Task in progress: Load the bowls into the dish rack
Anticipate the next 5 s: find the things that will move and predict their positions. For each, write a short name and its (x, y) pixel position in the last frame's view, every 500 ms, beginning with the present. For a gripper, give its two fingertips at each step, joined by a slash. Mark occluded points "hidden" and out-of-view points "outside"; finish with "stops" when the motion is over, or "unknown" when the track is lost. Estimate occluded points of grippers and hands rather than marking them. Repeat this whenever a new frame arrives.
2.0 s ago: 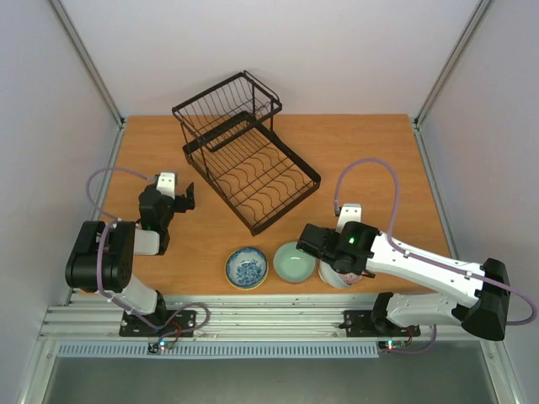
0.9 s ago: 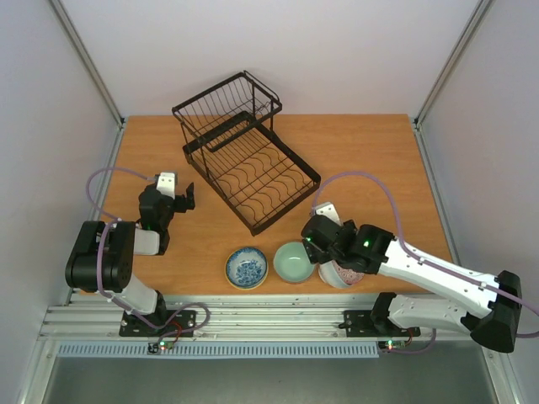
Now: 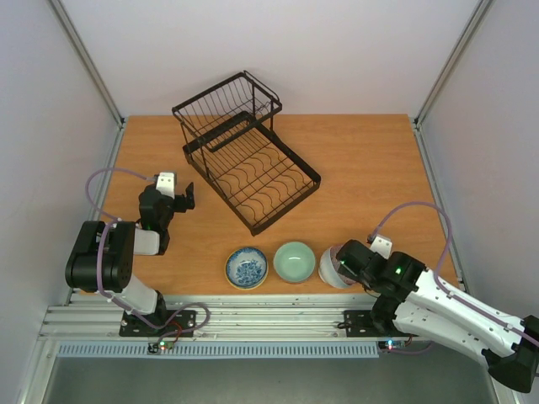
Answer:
small patterned bowl with red interior: (346, 266) (346, 265) (345, 264) (347, 265) (352, 257) (358, 239) (338, 216) (322, 186) (303, 145) (289, 134) (278, 142)
white bowl: (339, 269) (338, 269) (338, 268) (341, 271) (344, 273) (347, 279) (348, 289) stops
robot's right gripper: (334, 261)/(360, 264) (339, 267)/(357, 271) (345, 271)/(347, 271) (352, 265)/(353, 265) (362, 255)/(363, 255) (369, 243)/(370, 243) (350, 210)/(351, 210) (335, 175)/(335, 175) (307, 135)/(308, 134) (291, 125)/(291, 125) (275, 132)/(276, 132)

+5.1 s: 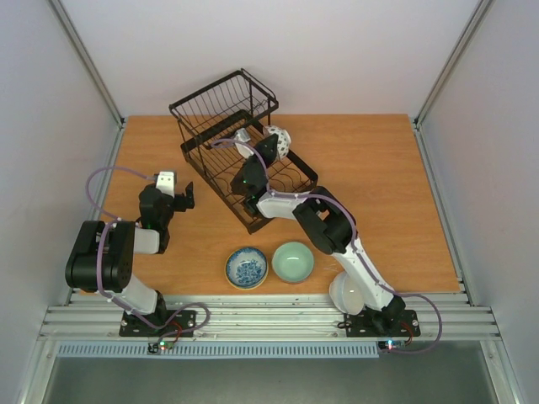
small patterned bowl with red interior: (276, 143) (278, 150) (279, 153) (280, 156) (295, 156) (304, 169) (298, 171) stops
robot's right gripper: (276, 134)/(276, 134) (271, 140)/(271, 140) (279, 145)/(279, 145) (276, 143)/(276, 143) (293, 148)/(293, 148) (303, 159)/(303, 158) (300, 162)/(300, 158) (298, 166)/(298, 152) (305, 143)/(315, 130) (326, 149)/(337, 136) (347, 151)/(357, 139)

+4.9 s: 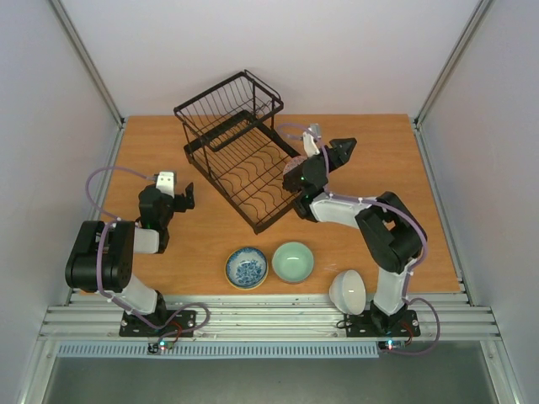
small patterned bowl with red interior: (300, 172) (300, 172) (300, 172) (300, 172) (300, 172) (300, 172) (302, 171) (310, 167) (327, 154) stops
black wire dish rack: (248, 152) (248, 152) (248, 152) (248, 152) (248, 152) (248, 152) (250, 152) (260, 148) (274, 144) stops
robot's left gripper: (163, 181)/(192, 183) (163, 181)/(192, 183) (163, 181)/(192, 183) (163, 181)/(192, 183) (163, 181)/(192, 183) (163, 181)/(191, 183) (166, 160)/(190, 165) (220, 141)/(239, 151) (232, 160)/(250, 171) (239, 164)/(255, 176) (275, 186)/(286, 200)
robot's right gripper: (344, 149)/(354, 137) (400, 116)/(435, 119) (429, 89)/(462, 94) outside (367, 114)/(398, 88) (351, 137)/(378, 125) (350, 141)/(373, 137) (345, 144)/(359, 142) (343, 143)/(357, 141) (341, 147)/(354, 144) (337, 142)/(348, 139)

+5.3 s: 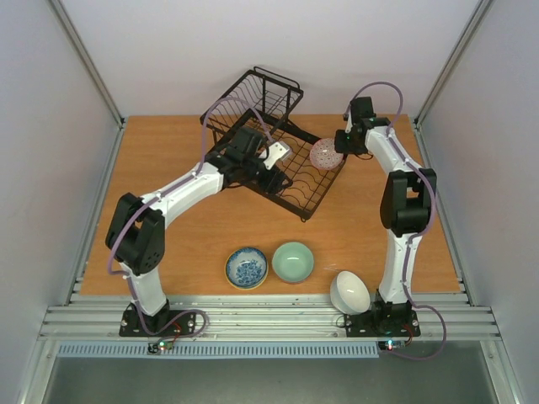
small patterned bowl with red interior: (327, 154) (325, 152) (309, 157) (303, 171) (292, 174) (283, 178) (280, 179) stops
robot's left gripper: (281, 170)/(293, 182) (278, 166)/(291, 179) (271, 163)/(288, 175) (274, 166)/(291, 177) (282, 166)/(283, 166) (277, 177)/(278, 177) (271, 173)/(272, 173) (277, 174)/(278, 174) stops
robot's right gripper: (332, 139)/(341, 137) (336, 143)/(336, 142) (321, 145)/(322, 144) (313, 159)/(314, 158) (302, 161)/(303, 160) (297, 163)/(313, 153) (286, 184)/(301, 173) (284, 187)/(296, 172) (283, 191)/(298, 175) stops

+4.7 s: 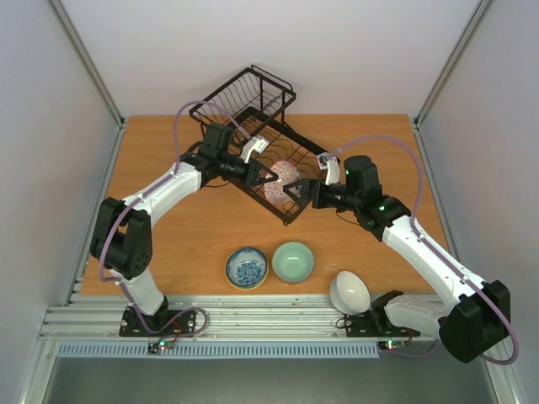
small patterned bowl with red interior: (282, 182) (283, 183) (287, 180) (298, 164) (311, 147) (313, 151) (316, 155) (317, 158) (317, 159) (315, 160) (312, 161)
robot's left gripper: (278, 175)/(278, 176) (279, 178)/(279, 178) (281, 178)/(282, 178) (271, 161)/(284, 172) (265, 154)/(279, 165) stops
robot's right gripper: (282, 190)/(299, 175) (281, 189)/(297, 175) (283, 188)/(296, 178) (288, 145)/(305, 133) (298, 143)/(312, 127) (304, 148)/(315, 132) (305, 155)/(316, 139) (305, 158)/(315, 141) (306, 157)/(317, 141) (302, 159)/(312, 142) (300, 162)/(310, 145)

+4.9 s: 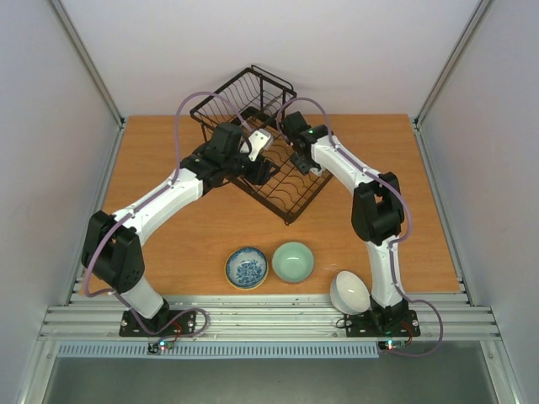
pale green bowl: (293, 262) (293, 262) (293, 262) (293, 262) (293, 262) (293, 262) (292, 263) (292, 253) (293, 227) (298, 205) (293, 194)
robot's left gripper: (266, 157)/(280, 167) (263, 156)/(278, 166) (263, 154)/(277, 165) (263, 154)/(277, 164) (265, 155)/(279, 165) (265, 156)/(279, 165) (265, 156)/(279, 165) (266, 156)/(280, 166) (278, 169)/(289, 180) (286, 175)/(294, 187) (287, 179)/(287, 179)
robot's right gripper: (301, 160)/(311, 144) (300, 161)/(310, 145) (303, 158)/(320, 136) (306, 159)/(327, 141) (304, 225)/(312, 220) (300, 249)/(306, 245) (298, 252)/(301, 250) (299, 247)/(300, 247) (301, 209)/(302, 209) (307, 189)/(307, 189) (303, 175)/(304, 175)

